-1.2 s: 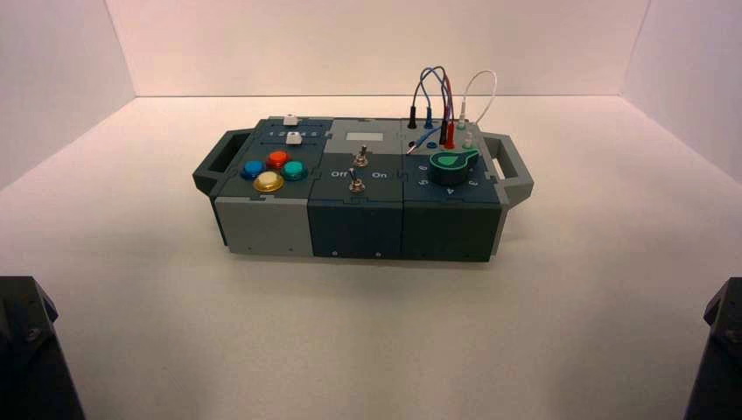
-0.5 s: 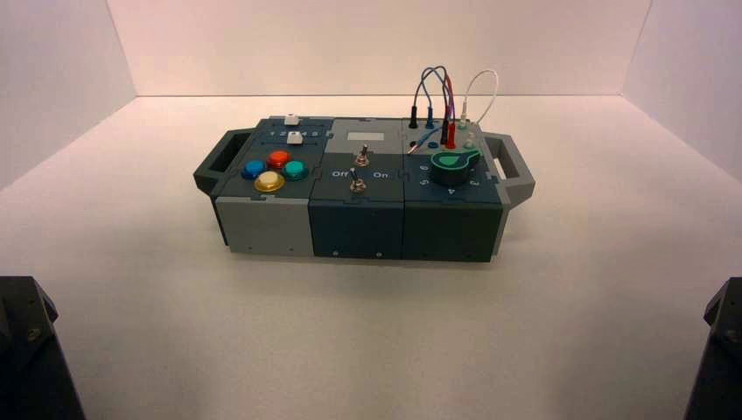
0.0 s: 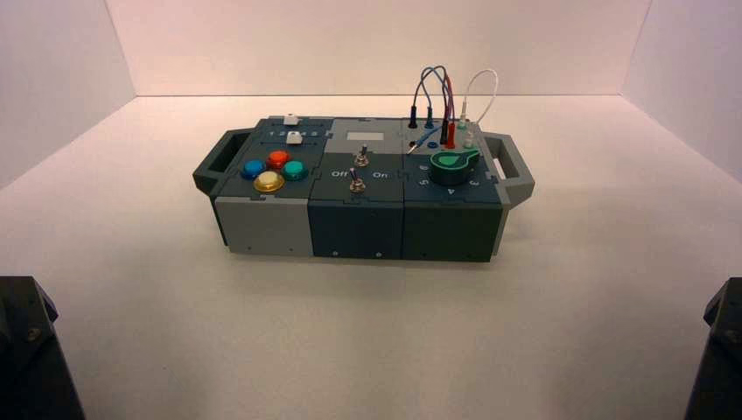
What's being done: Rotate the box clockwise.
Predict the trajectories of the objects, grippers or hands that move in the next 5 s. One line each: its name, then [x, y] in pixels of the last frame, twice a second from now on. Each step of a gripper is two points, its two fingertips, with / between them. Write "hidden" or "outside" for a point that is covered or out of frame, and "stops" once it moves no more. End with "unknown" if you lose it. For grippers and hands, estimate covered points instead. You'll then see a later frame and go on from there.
control box with buttons and wires: [363, 186] [363, 186] [363, 186] [363, 186] [363, 186] [363, 186] [362, 186] [365, 186] [372, 188] [380, 189] [379, 190]
robot's left gripper: outside [192, 38]/[192, 38] [247, 119]/[248, 119] [267, 180]/[268, 180] [276, 224]/[276, 224] [286, 249]/[287, 249] [282, 244]/[283, 244] [266, 231]/[267, 231] [253, 199]/[254, 199] [259, 176]/[260, 176] [269, 176]/[270, 176]
robot's right gripper: outside outside [482, 21]/[483, 21] [454, 60]/[455, 60] [438, 98]/[438, 98] [436, 111]/[437, 111] [422, 127]/[423, 127] [430, 133]/[431, 133] [448, 145]/[448, 145] [460, 146]/[460, 146] [468, 156]/[469, 156]

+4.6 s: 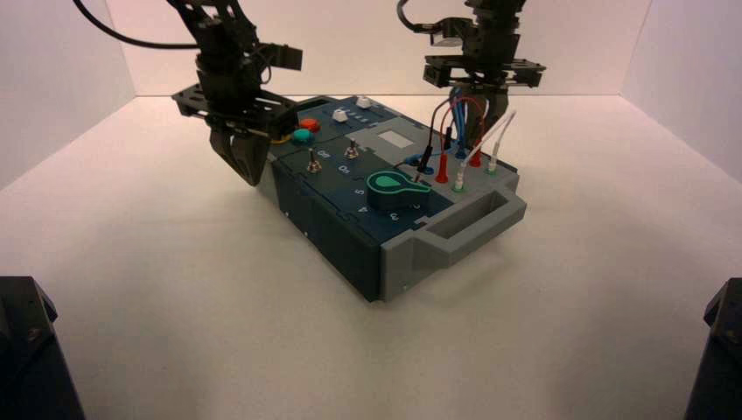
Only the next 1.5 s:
robot's left gripper: [259, 181]/[260, 181] [272, 172]/[272, 172] [282, 150]/[283, 150] [276, 123]/[277, 124]
robot's right gripper: [461, 147]/[461, 147] [468, 158]/[468, 158] [457, 168]/[457, 168] [473, 158]/[474, 158]

